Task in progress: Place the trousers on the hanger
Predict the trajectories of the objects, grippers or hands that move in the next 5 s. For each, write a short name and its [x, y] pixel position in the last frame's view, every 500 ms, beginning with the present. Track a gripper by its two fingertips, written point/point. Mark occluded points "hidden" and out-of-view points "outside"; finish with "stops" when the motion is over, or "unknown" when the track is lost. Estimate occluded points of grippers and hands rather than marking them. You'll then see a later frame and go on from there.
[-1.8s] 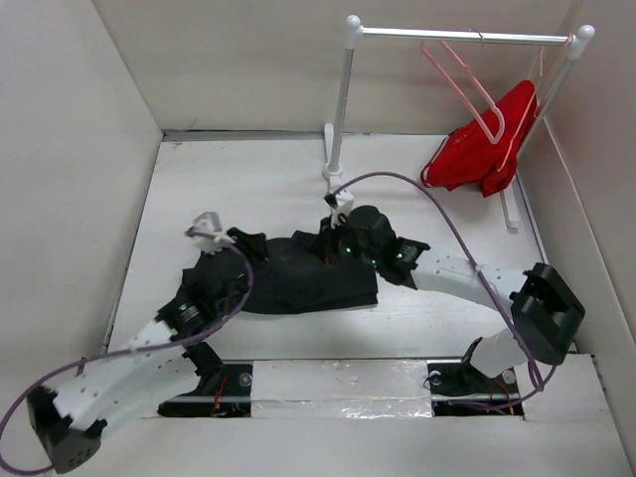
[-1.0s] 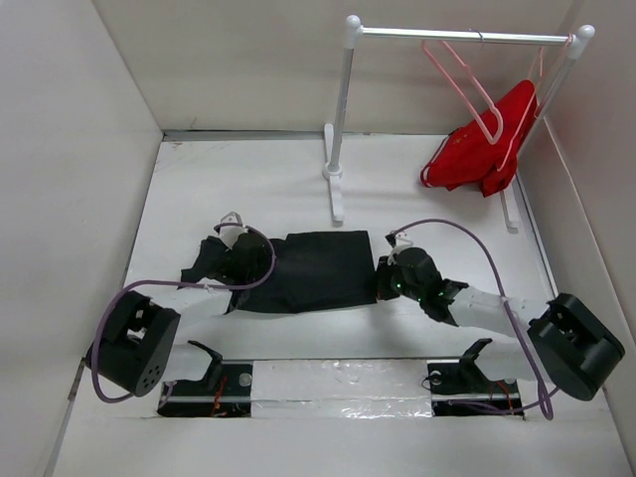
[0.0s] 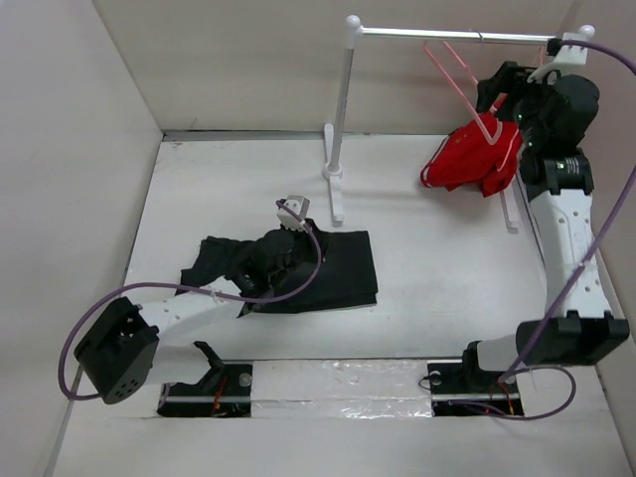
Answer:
pink hanger: [466, 87] [463, 79] [459, 70] [454, 79] [420, 162] [401, 208] [402, 219] [410, 216] [405, 241] [406, 254] [403, 245]
robot's left gripper: [329, 233]/[332, 233] [330, 234]/[334, 235] [329, 234]/[334, 235] [327, 233]/[337, 236] [343, 227]/[353, 230] [397, 230]/[410, 232] [402, 236]/[415, 237] [412, 236]/[416, 236] [401, 257]/[404, 256] [400, 267]/[402, 267] [399, 271]/[401, 271]
robot's right gripper: [482, 80]/[513, 84] [485, 110]/[491, 110] [465, 111]/[465, 111] [476, 109]/[476, 109] [436, 189]/[436, 189] [414, 242]/[414, 242] [409, 249]/[409, 249] [407, 253]/[408, 253] [403, 257]/[420, 256] [404, 250]/[418, 250] [396, 245]/[396, 245]

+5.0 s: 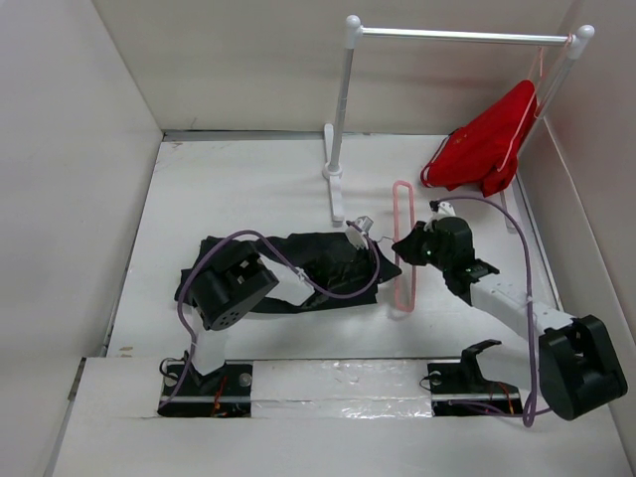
black trousers: [285, 272] [285, 272] [285, 272] [285, 272] [285, 272] [285, 272] [285, 272] [297, 268] [313, 263] [323, 259] [319, 256]
pink hanger: [403, 245] [405, 242] [404, 239] [396, 246] [382, 256] [376, 260] [370, 261] [360, 261] [348, 260] [337, 258] [331, 253]
robot's left gripper: [399, 271]/[401, 271] [396, 276]/[405, 277] [402, 282]/[404, 282] [389, 293]/[391, 293] [384, 297]/[386, 296] [380, 298]/[382, 297] [374, 297]/[376, 296] [369, 292]/[371, 292] [346, 294]/[349, 293] [327, 290]/[329, 289] [323, 278]/[326, 278]
robot's right gripper: [396, 245]/[396, 245] [396, 243]/[396, 243] [393, 239]/[393, 239] [389, 245]/[407, 245] [389, 267]/[389, 267] [371, 268]/[376, 268] [365, 267]/[367, 267] [382, 249]/[382, 249] [406, 250]/[406, 250] [411, 250]/[411, 250] [403, 257]/[403, 257]

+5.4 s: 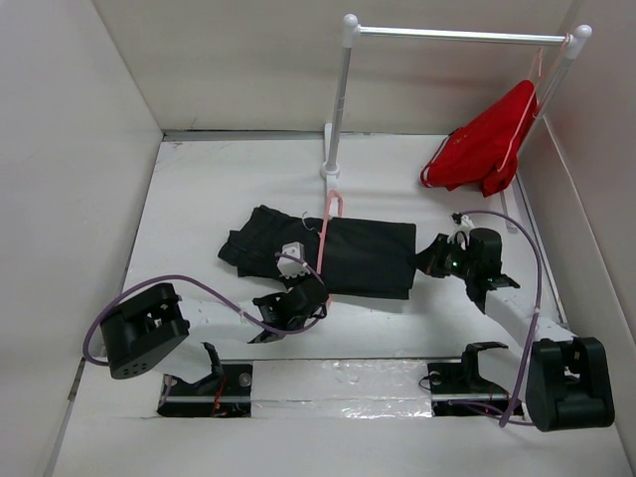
black trousers: [322, 253] [325, 257] [332, 260] [338, 265] [341, 270] [338, 259] [341, 231] [383, 182] [410, 136] [408, 111] [412, 115]
pink hanger: [326, 247] [328, 251] [330, 255] [335, 257] [342, 258] [340, 246] [349, 215] [389, 158] [416, 106] [419, 77] [424, 78]
robot's left gripper: [317, 276]/[320, 275] [321, 276]/[324, 276] [322, 280]/[325, 279] [331, 286]/[334, 286] [337, 286]/[340, 287] [337, 285]/[340, 285] [325, 258]/[341, 261] [307, 247]/[324, 249] [298, 253]/[315, 255] [298, 261]/[315, 262] [295, 263]/[313, 264]
robot's right gripper: [409, 259]/[409, 259] [413, 266]/[413, 266] [430, 252]/[430, 252] [401, 240]/[401, 240] [330, 269]/[340, 269] [325, 264]/[325, 264] [335, 243]/[335, 243] [370, 179]/[370, 180] [400, 108]/[400, 109] [405, 82]/[405, 83] [415, 80]/[415, 82]

